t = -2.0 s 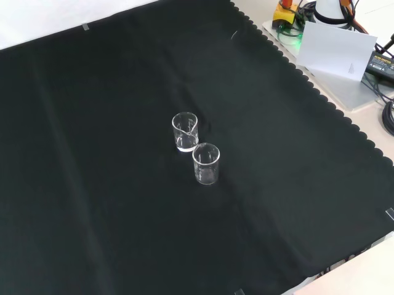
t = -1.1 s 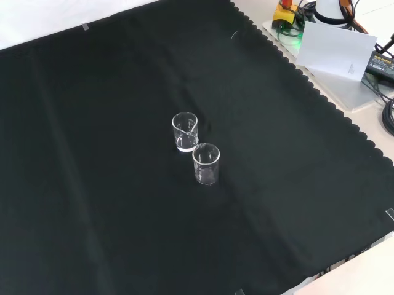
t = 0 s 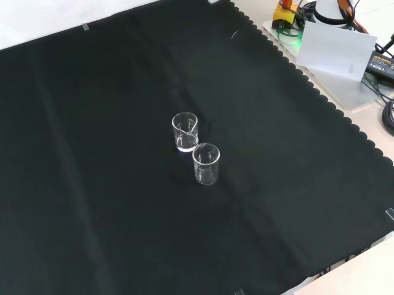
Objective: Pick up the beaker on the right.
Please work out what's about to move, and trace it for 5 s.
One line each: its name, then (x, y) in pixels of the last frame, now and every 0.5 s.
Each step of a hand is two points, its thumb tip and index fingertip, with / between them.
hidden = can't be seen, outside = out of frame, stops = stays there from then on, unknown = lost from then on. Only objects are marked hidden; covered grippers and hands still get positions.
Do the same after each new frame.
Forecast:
white robot hand: outside (190, 33)/(152, 25) (184, 53)/(143, 47) (178, 49)/(133, 42) (183, 63)/(137, 60) (194, 87)/(149, 93) (204, 100)/(160, 110) (206, 108)/(162, 117) (205, 114)/(162, 122) (202, 120)/(160, 128) (201, 125)/(160, 133)

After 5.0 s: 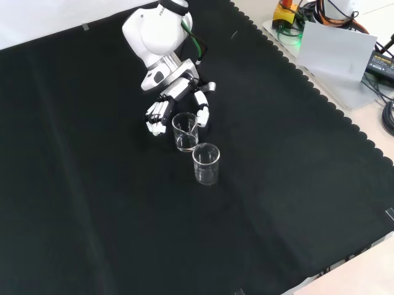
white robot hand: (201, 125)/(160, 133) (199, 127)/(159, 135) (201, 131)/(162, 140) (203, 133)/(164, 140) (202, 132)/(163, 139) (202, 132)/(162, 137) (200, 130)/(160, 135) (201, 134)/(162, 139) (201, 134)/(163, 140) (200, 133)/(164, 138) (200, 134)/(167, 140)

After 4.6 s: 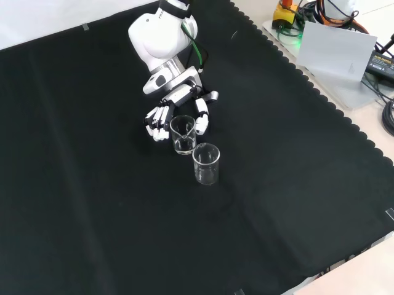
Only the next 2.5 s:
clear glass beaker: (183, 135) (184, 136) (186, 137) (185, 132) (184, 123) (183, 115)
white robot hand: (199, 133)/(164, 138) (200, 134)/(167, 140) (201, 136)/(171, 141) (201, 131)/(171, 137) (200, 123)/(170, 130) (200, 115)/(168, 122)

